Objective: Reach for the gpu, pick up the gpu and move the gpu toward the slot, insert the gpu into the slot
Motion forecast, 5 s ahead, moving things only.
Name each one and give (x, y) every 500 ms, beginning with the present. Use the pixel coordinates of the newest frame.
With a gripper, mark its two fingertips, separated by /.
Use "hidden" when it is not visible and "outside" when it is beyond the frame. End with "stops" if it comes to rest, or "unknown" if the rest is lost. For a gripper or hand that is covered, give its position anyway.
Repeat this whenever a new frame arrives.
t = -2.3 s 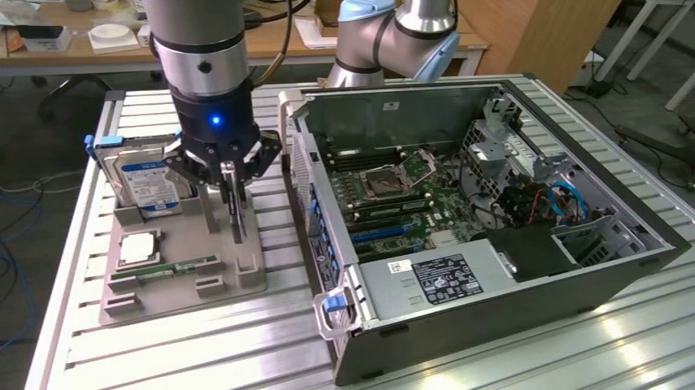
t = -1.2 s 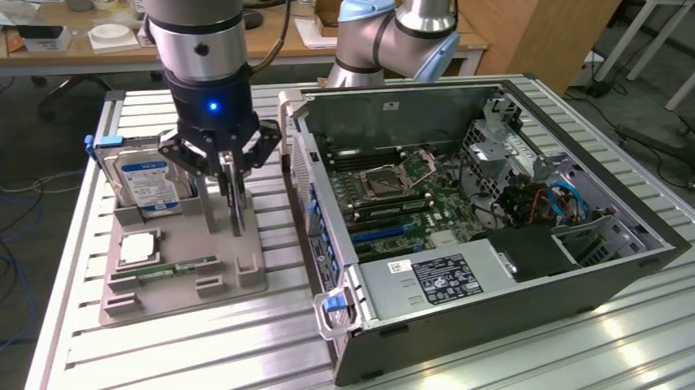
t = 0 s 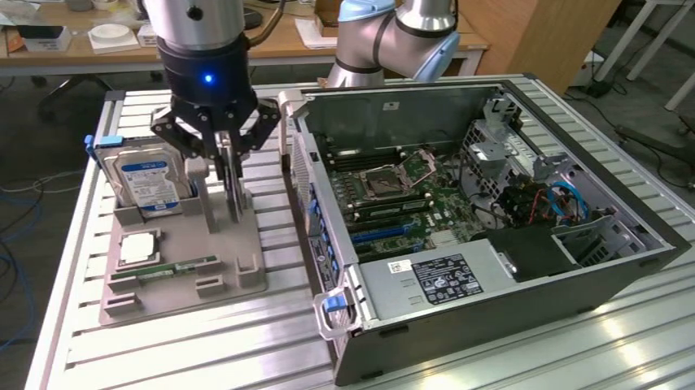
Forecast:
graphics card: (230, 180) (229, 173) (227, 166) (225, 158) (223, 151) (221, 143) (219, 133) (217, 124) (223, 124) (238, 122) (261, 120)
gripper: (237, 175)/(224, 176) (236, 168)/(223, 170) (235, 162)/(221, 164) (232, 158)/(218, 160) (230, 150)/(216, 152) (228, 141)/(214, 143) (227, 133)/(212, 134) (225, 124)/(210, 126) (226, 124)/(210, 126) (243, 123)/(228, 124) (264, 121)/(249, 122)

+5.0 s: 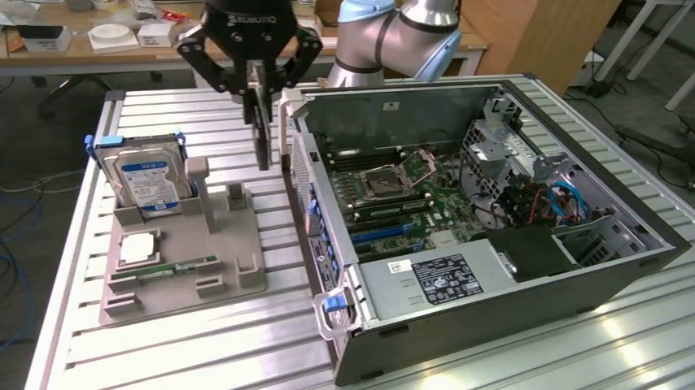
graphics card: (261, 120) (280, 119) (299, 118) (318, 116) (336, 115) (352, 114) (368, 113) (384, 111) (398, 111) (411, 110) (424, 108)
gripper: (264, 121)/(249, 122) (284, 119)/(270, 120) (303, 117)/(289, 118) (320, 115)/(306, 117) (330, 115)/(317, 116) (347, 113)/(334, 114) (367, 111)/(354, 112) (382, 110)/(369, 111) (395, 109)/(384, 110) (408, 108)/(397, 108) (419, 107)/(407, 108)

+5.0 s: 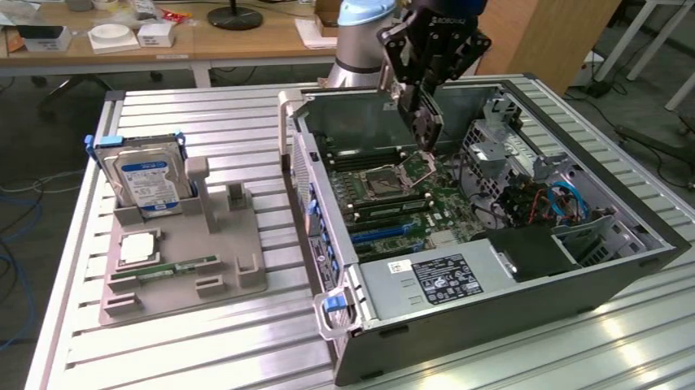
graphics card: (424, 108) (434, 108) (443, 107) (451, 106) stops
gripper: (419, 107)/(407, 108) (430, 106)/(419, 107) (440, 105)/(429, 106) (450, 104)/(439, 105) stops

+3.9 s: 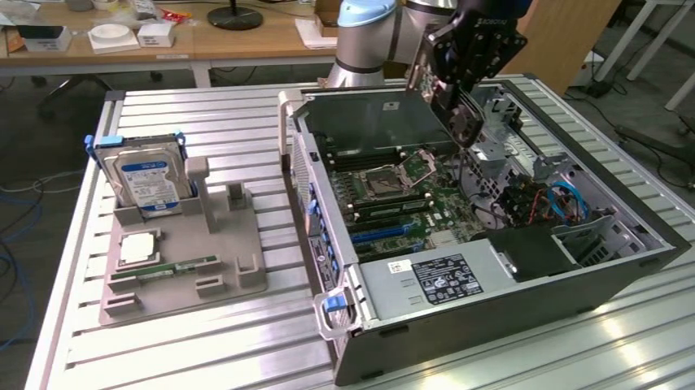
graphics card: (453, 105) (452, 105) (451, 106) (449, 106) (448, 106) (445, 106) (443, 106) (441, 107) (439, 108) stops

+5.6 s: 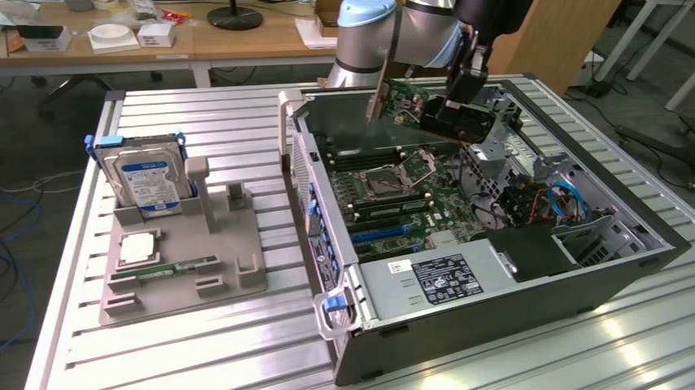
graphics card: (434, 113) (433, 114) (432, 116) (431, 118) (431, 120) (434, 122) (436, 123) (438, 126) (436, 128) (434, 130) (430, 131)
gripper: (445, 113)/(444, 119) (444, 115)/(444, 122) (443, 116)/(444, 123) (442, 117)/(445, 125) (441, 119)/(445, 126) (442, 119)/(446, 127) (447, 119)/(451, 127) (445, 121)/(451, 128) (444, 123)/(450, 130) (440, 124)/(446, 131) (439, 126)/(444, 133)

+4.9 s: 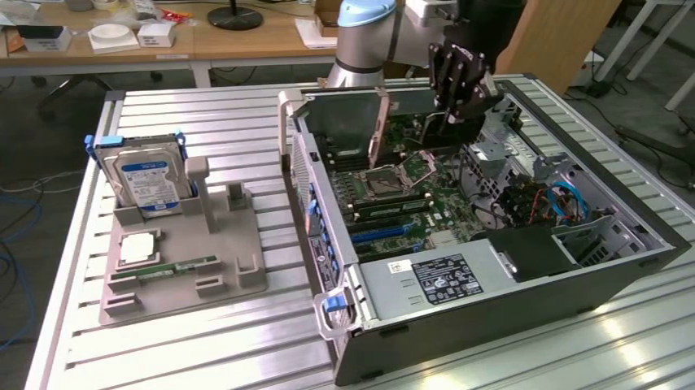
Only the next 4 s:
graphics card: (430, 131) (429, 132) (427, 133) (424, 135) (421, 139) (418, 142) (414, 147) (411, 151) (411, 155)
gripper: (439, 125)/(445, 133) (438, 127)/(443, 134) (434, 128)/(439, 135) (432, 130)/(437, 137) (430, 133)/(435, 140) (426, 138)/(431, 145) (422, 142)/(427, 150) (419, 146)/(424, 153) (421, 150)/(425, 158)

